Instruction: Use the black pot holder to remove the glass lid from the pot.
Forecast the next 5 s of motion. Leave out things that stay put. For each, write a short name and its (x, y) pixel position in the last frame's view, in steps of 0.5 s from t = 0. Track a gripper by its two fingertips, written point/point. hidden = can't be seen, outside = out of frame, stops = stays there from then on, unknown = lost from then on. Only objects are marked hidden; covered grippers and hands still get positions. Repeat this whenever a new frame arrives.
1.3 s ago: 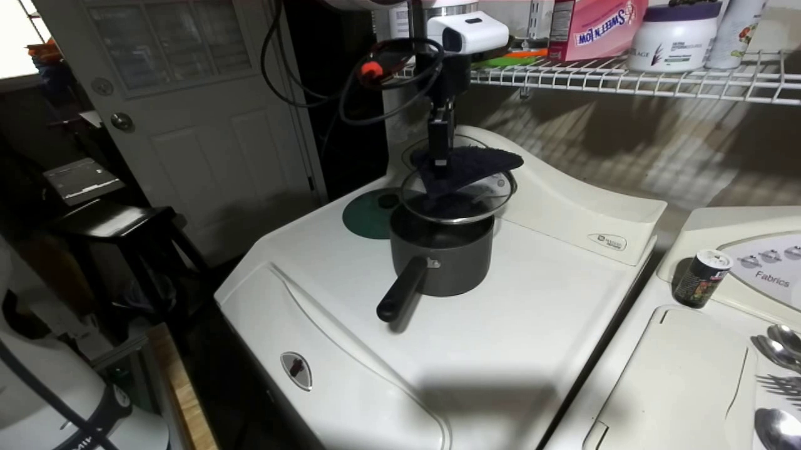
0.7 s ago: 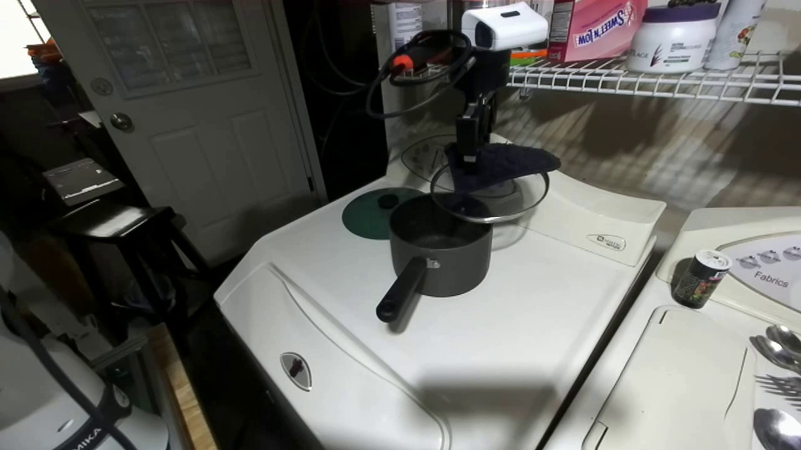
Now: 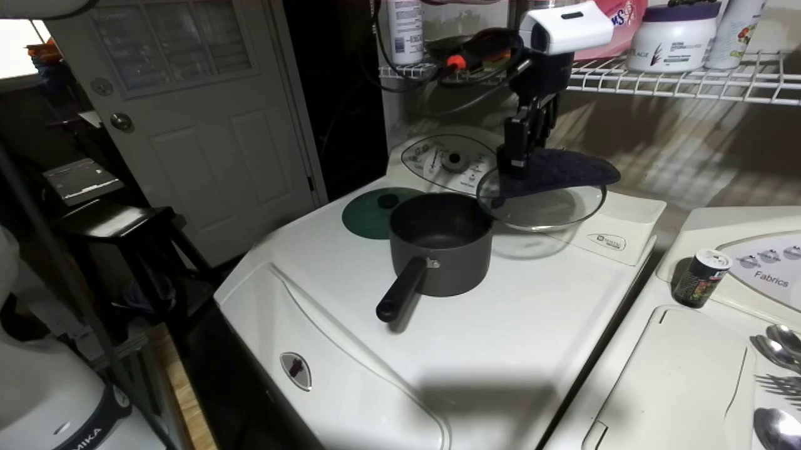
glass lid: (541, 198) (562, 221) (563, 254) (559, 267) (555, 279) (554, 285) stops
black pot holder: (551, 171) (575, 200) (577, 235) (571, 249) (566, 262) (563, 269) stops
gripper: (522, 179)/(537, 162) (544, 206)/(560, 190) (547, 237)/(562, 223) (545, 255)/(558, 241) (543, 266)/(552, 251) (542, 274)/(549, 258) (543, 275)/(551, 256) (544, 274)/(553, 251) (556, 259)/(562, 234) (564, 234)/(567, 210) (567, 206)/(565, 182)

